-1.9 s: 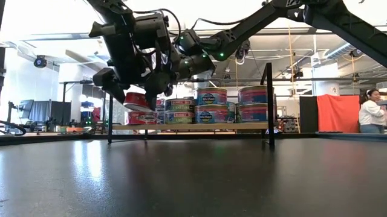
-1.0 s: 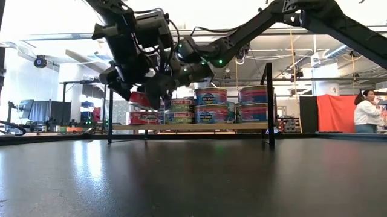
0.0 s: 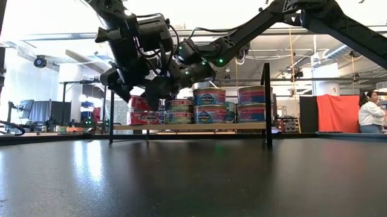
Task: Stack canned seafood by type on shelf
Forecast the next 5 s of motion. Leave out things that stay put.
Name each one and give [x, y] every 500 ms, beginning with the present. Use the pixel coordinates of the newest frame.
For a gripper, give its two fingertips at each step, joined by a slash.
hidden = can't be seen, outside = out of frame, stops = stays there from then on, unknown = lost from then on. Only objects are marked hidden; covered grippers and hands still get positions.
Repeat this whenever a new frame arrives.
red seafood can: [142, 104] [142, 105] [142, 105] [141, 105] [141, 105] [142, 106] [145, 107] [146, 107] [148, 107] stops
left gripper: [128, 102]/[155, 111] [128, 103]/[155, 112] [127, 104]/[155, 113] [127, 104]/[155, 113] [127, 105]/[154, 113] [127, 106]/[151, 112] [125, 102]/[148, 108] [118, 83]/[140, 87] [104, 53]/[127, 47] [103, 43]/[124, 38] [103, 41]/[124, 38]
right gripper: [146, 104]/[163, 107] [145, 102]/[162, 107] [145, 101]/[163, 106] [145, 101]/[164, 105] [145, 101]/[165, 105] [145, 101]/[168, 105] [145, 101]/[170, 105] [145, 100]/[172, 105] [148, 101]/[176, 106] [154, 100]/[185, 105] [155, 96]/[190, 100]

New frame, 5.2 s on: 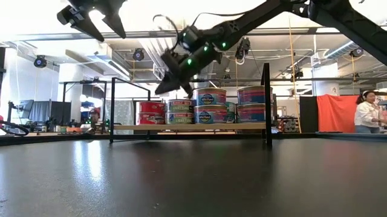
left gripper: [103, 41]/[124, 38] [103, 56]/[125, 53] [108, 71]/[126, 66] [97, 80]/[103, 80] [92, 91]/[95, 91] [100, 92]/[104, 91] [109, 91]/[113, 89] [114, 76]/[117, 74] [111, 62]/[115, 60] [98, 78]/[102, 78] [110, 94]/[114, 93]
right gripper: [155, 93]/[191, 98] [182, 65]/[215, 62] [210, 34]/[240, 28] [231, 19]/[234, 19] [248, 19]/[251, 20] [253, 16]/[256, 17] [255, 13]/[258, 15] [256, 13]/[259, 14] [262, 13]/[265, 14] [275, 13]/[278, 14] [276, 1]/[279, 2]

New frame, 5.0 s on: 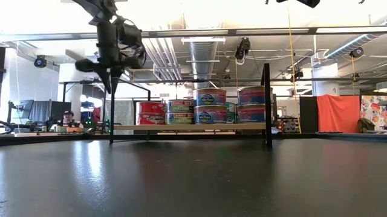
red seafood can: [151, 107] [157, 107] [166, 106] [171, 105] [170, 105] [167, 105] stops
red can with fish picture: [151, 119] [157, 119] [166, 118] [171, 118] [170, 118] [167, 118] stops
wooden shelf with black frame: [190, 116] [199, 116] [212, 115] [219, 115] [218, 115] [213, 116] stops
left gripper: [110, 94]/[114, 93] [111, 93]/[117, 91] [118, 50]/[122, 47] [122, 25]/[125, 20] outside outside outside outside outside outside outside
right gripper: [276, 1]/[279, 2] outside outside [299, 57]/[302, 57] [285, 82]/[289, 82] [276, 72]/[279, 72] outside outside outside outside outside

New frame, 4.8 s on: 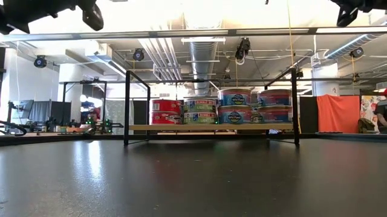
left gripper: outside outside [73, 0]/[75, 0] [75, 5]/[79, 5] [74, 11]/[80, 16] [75, 20]/[80, 25] [73, 30]/[79, 34] [74, 33]/[80, 38] stops
right gripper: outside [311, 3]/[313, 0] [310, 10]/[313, 5] [307, 18]/[311, 13] [308, 25]/[311, 20] [307, 32]/[310, 26] [305, 35]/[308, 30] stops

